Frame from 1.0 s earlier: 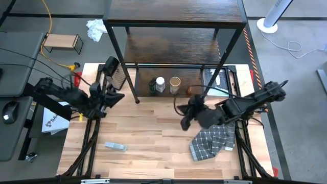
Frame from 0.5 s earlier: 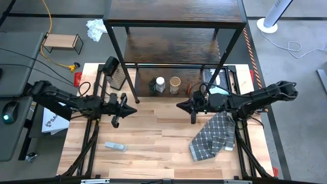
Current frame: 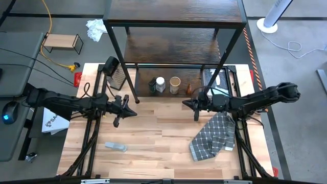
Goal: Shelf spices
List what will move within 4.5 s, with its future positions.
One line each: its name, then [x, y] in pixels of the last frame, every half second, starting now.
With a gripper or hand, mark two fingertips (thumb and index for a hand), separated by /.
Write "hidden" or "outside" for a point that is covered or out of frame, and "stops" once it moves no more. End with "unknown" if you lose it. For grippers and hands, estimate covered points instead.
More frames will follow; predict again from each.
human hand: outside outside outside outside outside outside outside outside [0, 124]/[6, 115] [0, 116]/[8, 105]
robot's left gripper: [137, 115]/[137, 115] [136, 116]/[136, 116] [137, 109]/[137, 109] [137, 108]/[137, 109] [131, 104]/[131, 104] [129, 105]/[129, 105] stops
robot's right gripper: [181, 102]/[181, 102] [188, 104]/[188, 104] [195, 106]/[195, 106] [197, 105]/[197, 105] [201, 100]/[201, 100] [207, 94]/[207, 94] stops

